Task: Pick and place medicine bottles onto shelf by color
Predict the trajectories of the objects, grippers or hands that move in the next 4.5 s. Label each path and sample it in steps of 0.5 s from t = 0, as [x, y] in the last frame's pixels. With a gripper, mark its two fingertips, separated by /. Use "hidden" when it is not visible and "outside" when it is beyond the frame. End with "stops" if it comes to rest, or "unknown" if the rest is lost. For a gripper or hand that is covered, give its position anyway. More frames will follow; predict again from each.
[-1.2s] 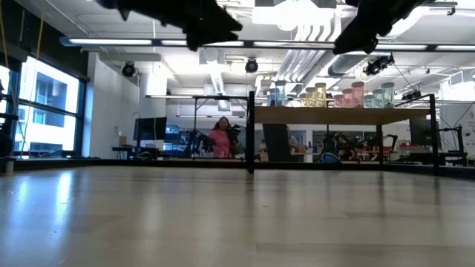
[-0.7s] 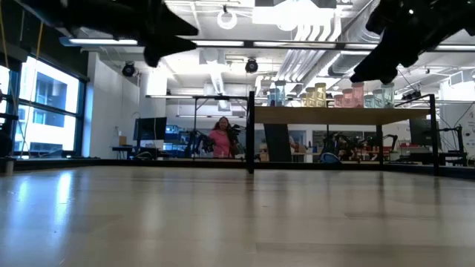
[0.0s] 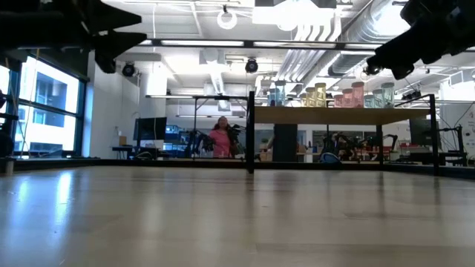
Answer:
robot's left gripper: [149, 37]/[144, 22] [138, 47]/[132, 33] stops
robot's right gripper: [374, 55]/[367, 63] [377, 75]/[370, 82] stops

